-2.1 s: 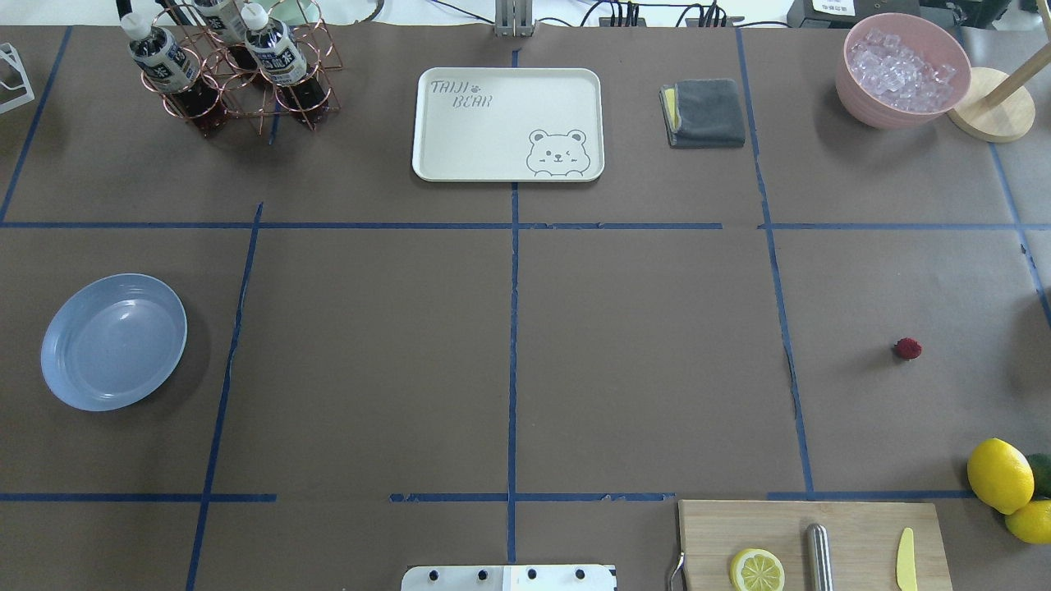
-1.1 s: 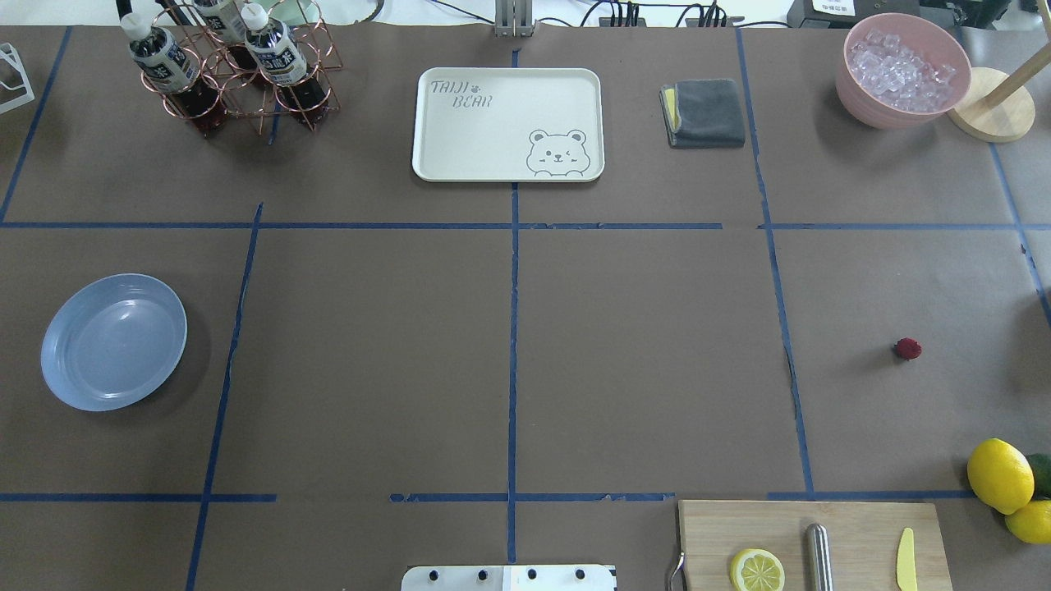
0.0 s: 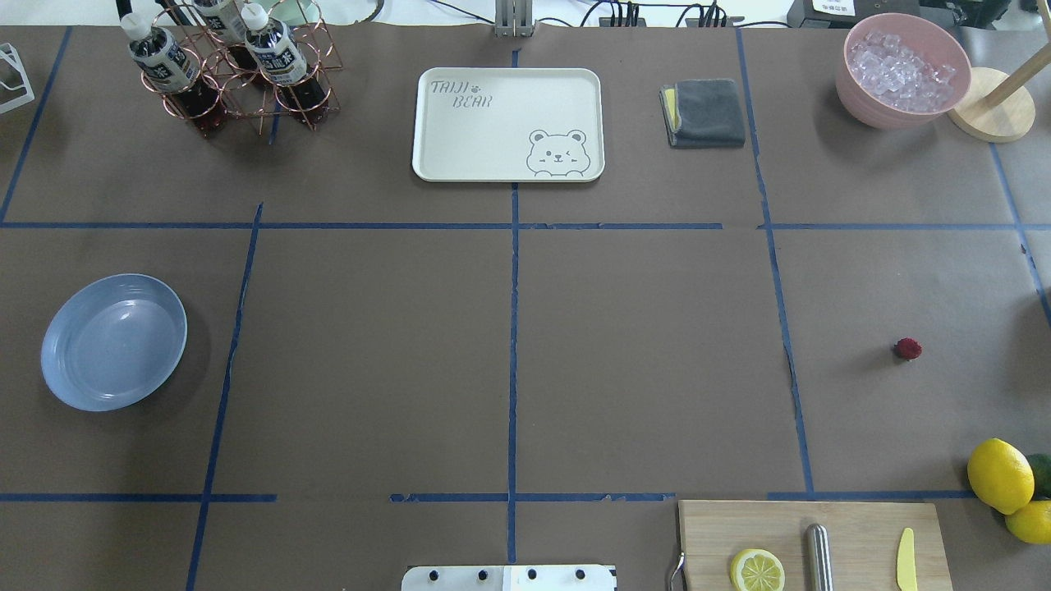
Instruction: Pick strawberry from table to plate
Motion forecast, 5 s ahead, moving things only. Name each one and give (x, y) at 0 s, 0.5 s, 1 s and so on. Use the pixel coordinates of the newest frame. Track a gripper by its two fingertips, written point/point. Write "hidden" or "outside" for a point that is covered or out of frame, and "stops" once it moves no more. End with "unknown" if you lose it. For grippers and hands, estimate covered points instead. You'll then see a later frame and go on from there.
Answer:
blue plate: (113, 341) (113, 341) (113, 342) (124, 347) (134, 352) (153, 354) (268, 336) (422, 332) (516, 342) (524, 332) (524, 329)
left gripper: outside (30, 325)/(23, 330) (74, 336)/(67, 343) (78, 335)/(73, 341) (83, 333)/(78, 339) (99, 333)/(93, 340) (209, 330)/(203, 336) (359, 339)/(353, 345) (453, 354)/(447, 359) (466, 346)/(461, 351) (467, 344)/(462, 349)

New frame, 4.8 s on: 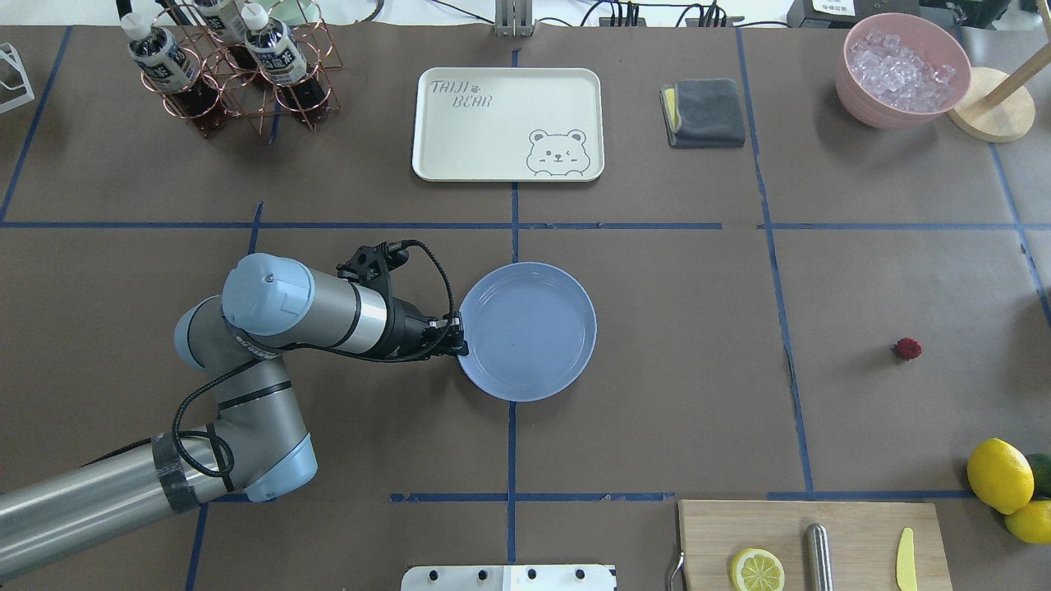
red strawberry: (906, 348) (906, 348) (906, 348) (906, 348) (906, 348) (906, 348) (906, 348) hidden hidden hidden (570, 312)
left gripper: (468, 346)/(463, 351) (465, 341)/(460, 346) (468, 335)/(458, 343) (475, 320)/(445, 336) (470, 302)/(432, 320) (467, 301)/(427, 320) (466, 300)/(427, 320) (468, 300)/(427, 320) (463, 295)/(419, 316) (326, 271)/(289, 287) (150, 241)/(122, 249)
right gripper: outside outside outside (1033, 320)/(1049, 328) (923, 338)/(987, 343) (881, 346)/(944, 354) (877, 346)/(933, 355) (890, 348)/(914, 355) (859, 336)/(879, 341) (737, 322)/(758, 332) (589, 308)/(611, 324)

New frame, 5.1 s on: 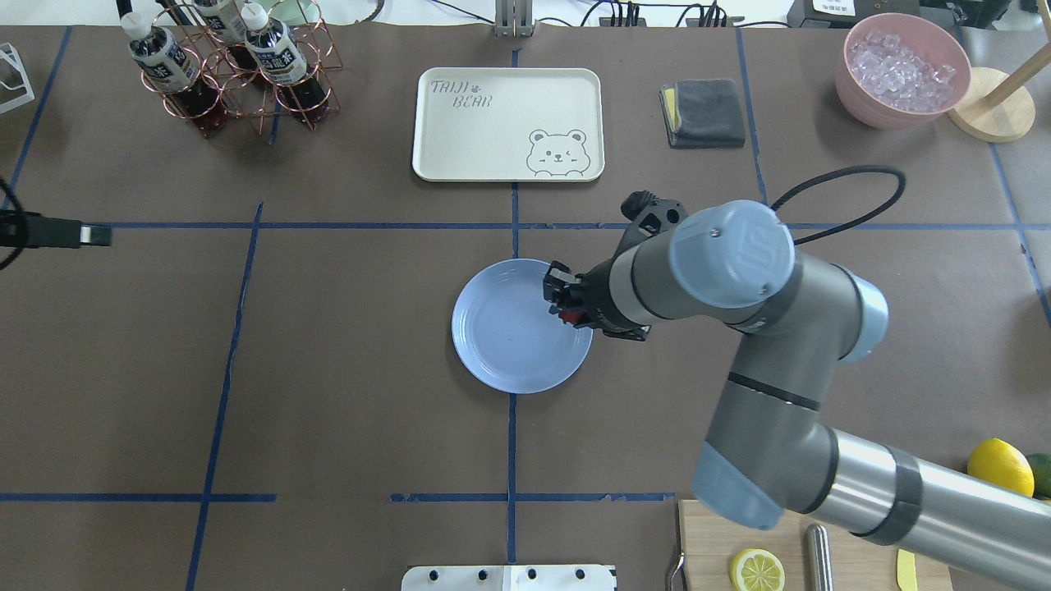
red strawberry: (570, 312) hidden hidden hidden hidden (530, 333) stops
right gripper: (557, 305)/(580, 322) (536, 307)/(572, 330) (515, 309)/(564, 338) (494, 310)/(556, 345) (476, 301)/(557, 346) (467, 281)/(564, 335) (591, 255)/(680, 305) (690, 245)/(765, 287) outside outside outside

